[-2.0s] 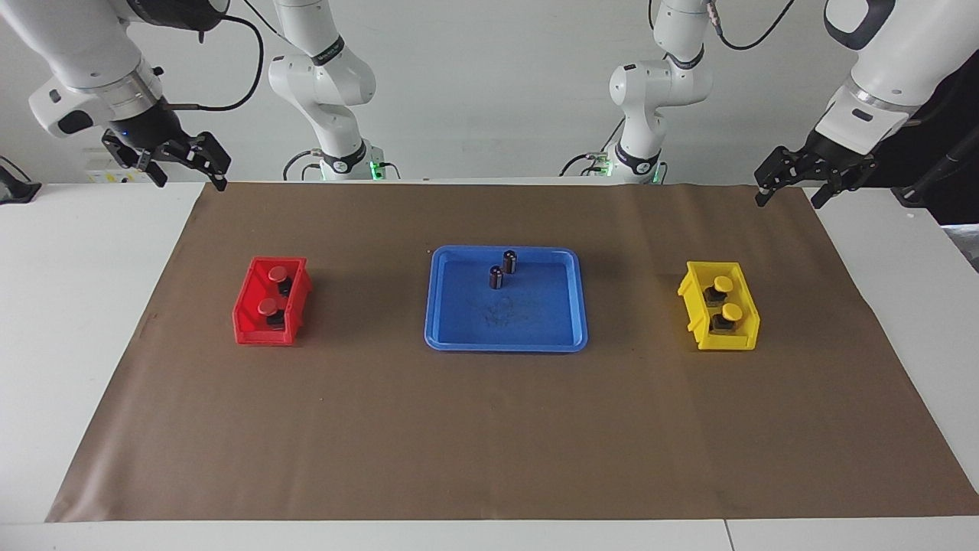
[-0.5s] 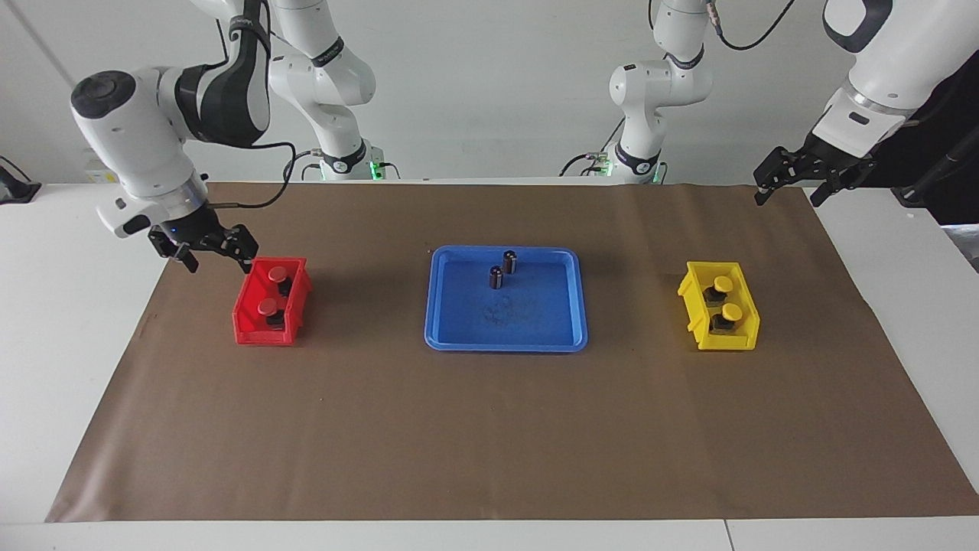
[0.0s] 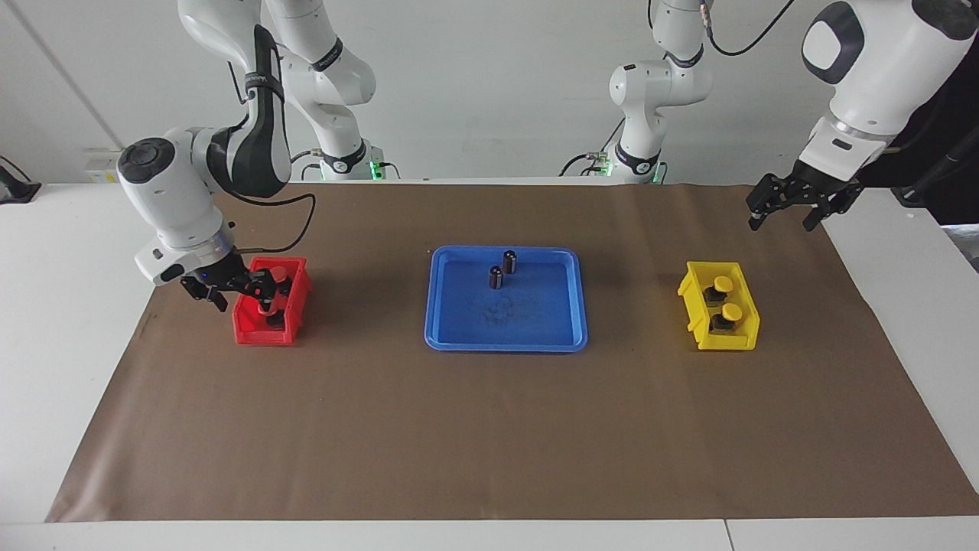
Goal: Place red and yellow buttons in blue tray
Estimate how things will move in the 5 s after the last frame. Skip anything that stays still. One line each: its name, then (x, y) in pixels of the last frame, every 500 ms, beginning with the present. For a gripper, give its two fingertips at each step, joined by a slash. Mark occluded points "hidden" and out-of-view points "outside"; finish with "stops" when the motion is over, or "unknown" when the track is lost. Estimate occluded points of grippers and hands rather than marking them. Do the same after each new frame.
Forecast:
red button: (271, 312) (271, 312) (271, 312) (271, 312) (271, 312) (262, 306) (303, 295) (422, 293) (493, 305) stops
yellow button: (727, 317) (727, 317) (727, 317) (727, 317) (727, 317) (727, 317) (727, 317) (728, 317) (745, 314) (781, 246) (705, 263)
robot's left gripper: (757, 226)/(808, 226) (750, 256)/(798, 255) (742, 284)/(781, 283) (732, 310)/(765, 309) (723, 319)/(755, 318) (715, 321)/(747, 321) (720, 322)/(741, 322) (722, 323)/(738, 322) (743, 318)/(760, 316) (782, 242)/(802, 241) (685, 271)/(703, 269)
robot's right gripper: (225, 309)/(266, 308) (244, 311)/(279, 311) (245, 311)/(278, 311) (245, 310)/(277, 310) (252, 310)/(280, 310) (253, 310)/(273, 309) (240, 278)/(263, 276) (418, 289)/(439, 291) (483, 300)/(502, 303) (479, 303)/(506, 307) (381, 283)/(429, 290)

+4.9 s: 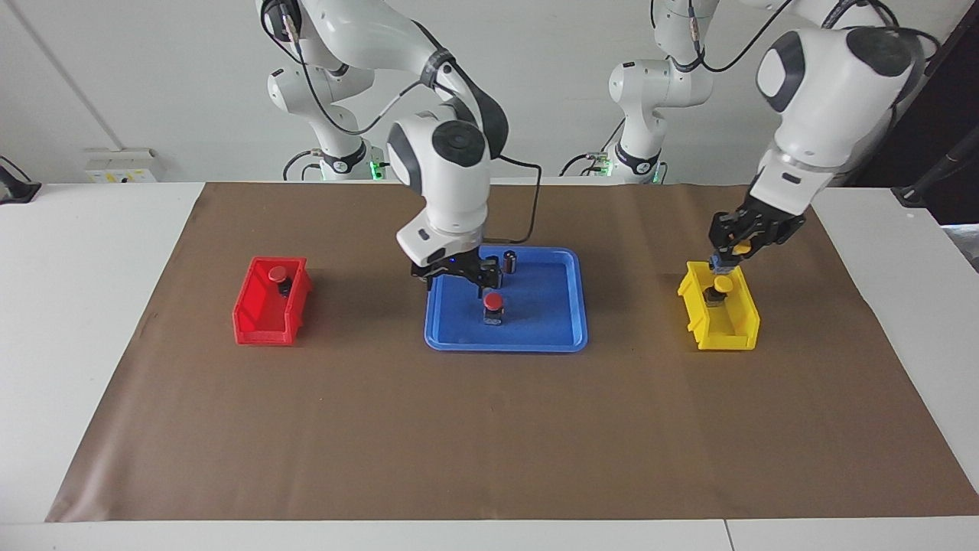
red button: (280, 280) (280, 280) (280, 280) (280, 280) (280, 280) (280, 280) (280, 280) (273, 278) (301, 281) (398, 295) (447, 302)
yellow button: (730, 257) (627, 283) (539, 311) (532, 315) stops
robot's left gripper: (725, 259)/(744, 257) (574, 300)/(591, 298) (531, 318)/(547, 315) (524, 319)/(546, 316) (522, 311)/(562, 304) (640, 250)/(691, 251) (770, 226)/(823, 231) (733, 271)/(779, 271) (718, 287)/(752, 286) (709, 290)/(740, 289) (709, 288)/(739, 287)
robot's right gripper: (429, 288)/(475, 295) (275, 270)/(319, 271) (253, 272)/(287, 270) (258, 278)/(288, 277) (259, 279)/(289, 276) (256, 277)/(286, 275) (258, 280)/(287, 277) (265, 281)/(284, 280) (252, 268)/(273, 266) (405, 294)/(426, 294) (430, 306)/(449, 308)

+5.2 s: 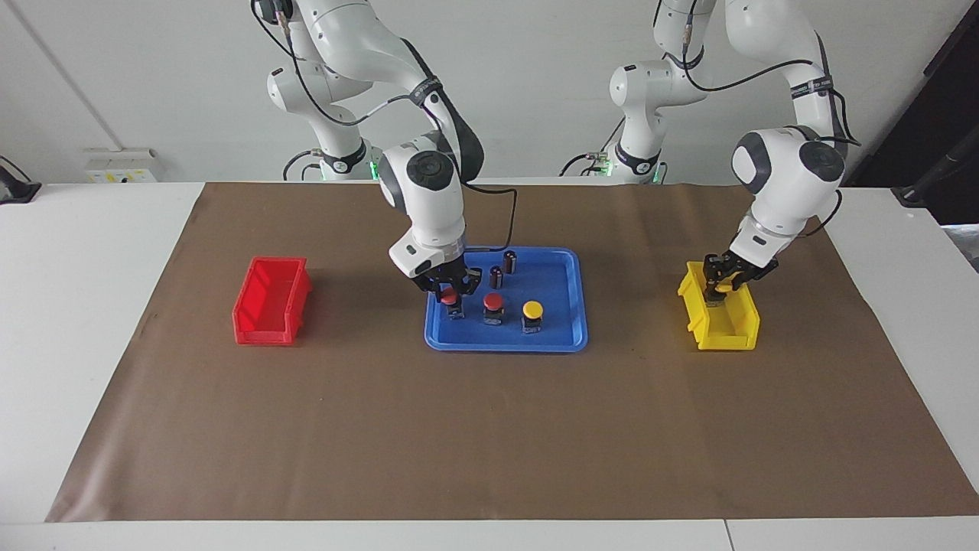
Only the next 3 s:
yellow button: (719, 289) (720, 289) (726, 281) (578, 305) (568, 317) stops
robot's left gripper: (710, 289)/(736, 288) (715, 290)/(732, 290) (746, 264)/(766, 263) (570, 304)/(588, 302) (560, 316)/(578, 314) (552, 313)/(592, 309) (624, 255)/(673, 252)
robot's right gripper: (441, 301)/(459, 302) (404, 303)/(447, 309) (249, 243)/(301, 255) (146, 182)/(198, 189) (158, 187)/(211, 193) stops

